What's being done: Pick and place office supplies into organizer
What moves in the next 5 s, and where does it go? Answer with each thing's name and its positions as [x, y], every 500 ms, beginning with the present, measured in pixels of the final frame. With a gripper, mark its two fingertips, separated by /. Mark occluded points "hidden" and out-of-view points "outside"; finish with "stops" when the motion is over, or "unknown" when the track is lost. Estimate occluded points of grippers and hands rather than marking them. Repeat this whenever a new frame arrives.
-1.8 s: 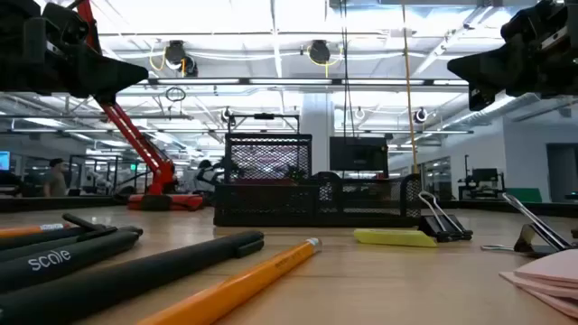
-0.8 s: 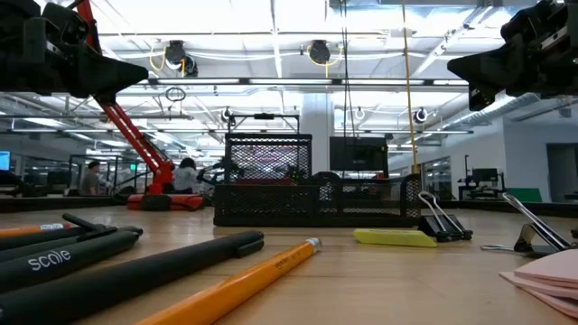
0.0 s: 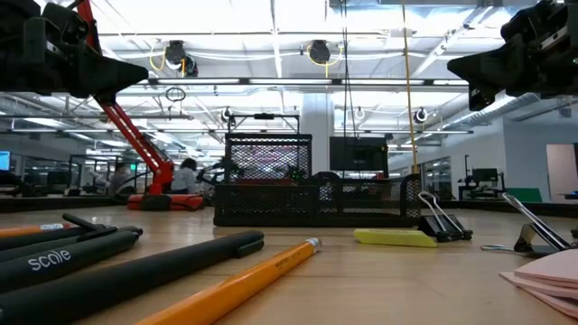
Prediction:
robot's left gripper: [149, 76]/[147, 74] [149, 76]/[147, 74] [149, 76]/[147, 74] [149, 76]/[147, 74] [149, 76]/[147, 74] [149, 76]/[147, 74] [149, 75]/[147, 72] [147, 41]/[145, 39] [152, 56]/[151, 54] [153, 66]/[153, 64] [153, 64]/[153, 62]
robot's right gripper: [452, 70]/[451, 71] [452, 70]/[451, 71] [452, 70]/[451, 71] [452, 70]/[451, 71] [452, 70]/[451, 71] [452, 70]/[451, 71] [448, 70]/[448, 70] [447, 52]/[444, 54] [404, 11]/[400, 17] [389, 82]/[379, 84] [427, 133]/[397, 136]

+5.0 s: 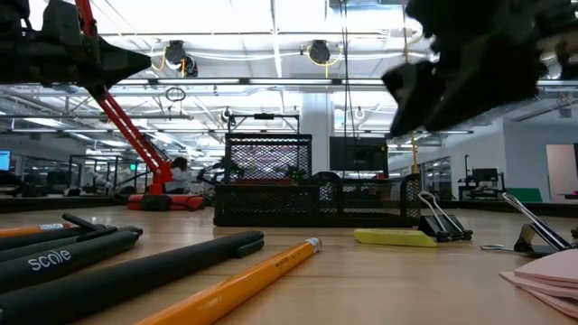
black binder clip: [445, 223] [445, 223] [445, 223] [440, 222] [435, 221] [403, 211] [330, 186] [256, 162] [267, 185] [268, 203] [268, 205]
robot's right gripper: [427, 133]/[397, 136] [436, 160]/[406, 164] [445, 221]/[413, 218] [439, 201]/[409, 201] [440, 204]/[428, 204] [417, 165]/[417, 165] [281, 64]/[281, 64] [263, 150]/[263, 150] [274, 169]/[274, 169] [281, 180]/[281, 179] [282, 143]/[279, 137]

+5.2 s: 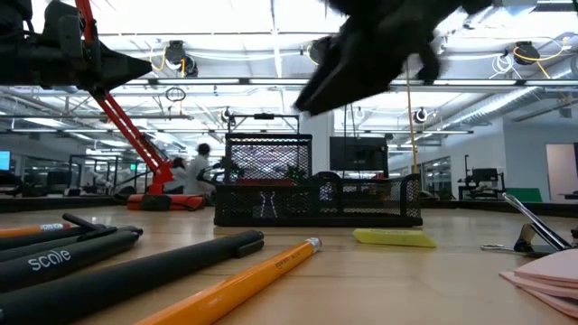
black binder clip: [536, 235] [536, 235] [536, 235] [536, 235] [550, 235] [554, 230] [393, 130] [306, 134] [274, 169] [282, 197] [288, 206]
robot's right gripper: [319, 107]/[308, 104] [468, 147]/[424, 155] [524, 171]/[469, 185] [517, 191]/[484, 199] [522, 187]/[508, 190] [524, 185]/[523, 185] [381, 85]/[381, 85] [290, 78]/[290, 78] [280, 149]/[280, 149] [284, 167]/[284, 167] [289, 164]/[286, 160]

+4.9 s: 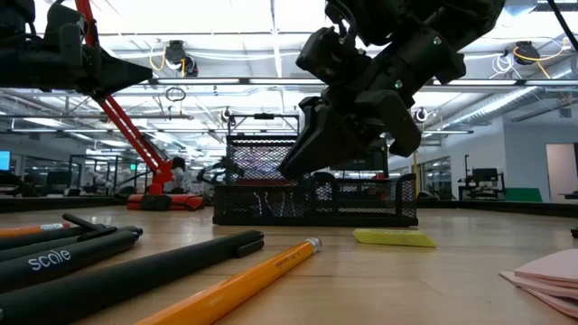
black binder clip: [575, 234] [575, 234] [575, 234] [575, 234] [575, 234] [575, 234] [575, 234] [575, 234] [555, 195] [424, 110] [303, 119]
robot's right gripper: [289, 171]/[286, 168] [349, 80]/[342, 82] [478, 130]/[471, 136] [497, 136]/[495, 144] [547, 162]/[553, 176] outside outside outside outside [414, 39]/[414, 39] [309, 105]/[309, 105]

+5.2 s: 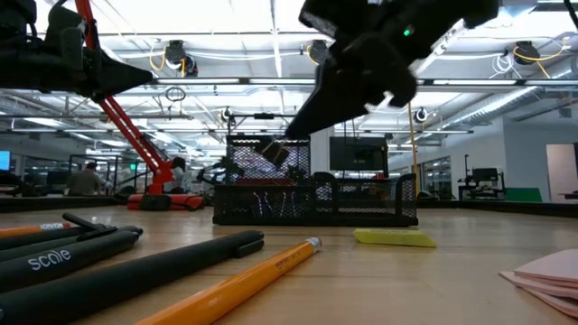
black binder clip: [274, 151] [269, 171] [275, 180] [273, 189] [272, 199] stops
robot's right gripper: [291, 135]/[291, 135] [284, 156]/[284, 156] [293, 167]/[293, 167] [292, 162]/[292, 160] [313, 140]/[313, 140] [373, 178]/[373, 178] [395, 187]/[395, 187] [367, 127]/[367, 127] [356, 70]/[356, 70] [389, 68]/[389, 68] [398, 76]/[398, 76]

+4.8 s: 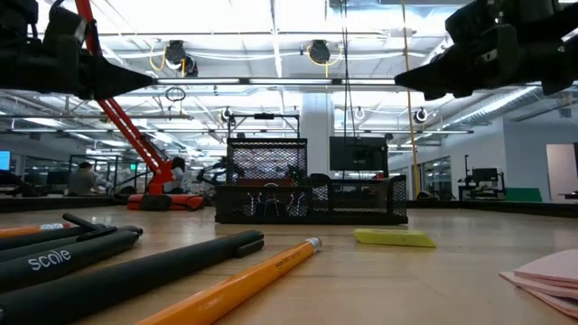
orange pencil: [27, 231] [27, 231] [27, 231] [27, 231] [27, 231] [27, 231] [27, 231] [27, 231] [33, 231] [119, 164] [242, 70]
robot's left gripper: [153, 82]/[153, 81] [166, 105]/[165, 103] [175, 77]/[175, 74] [53, 157]/[54, 156] [27, 181]/[32, 179] outside/[11, 250] outside outside [36, 260]/[35, 261] [190, 151]/[191, 151] outside
robot's right gripper: [398, 77]/[398, 77] [400, 85]/[400, 85] [403, 87]/[403, 87] [414, 78]/[414, 78] [424, 55]/[424, 55] [424, 61]/[424, 61] [424, 62]/[424, 62] stops

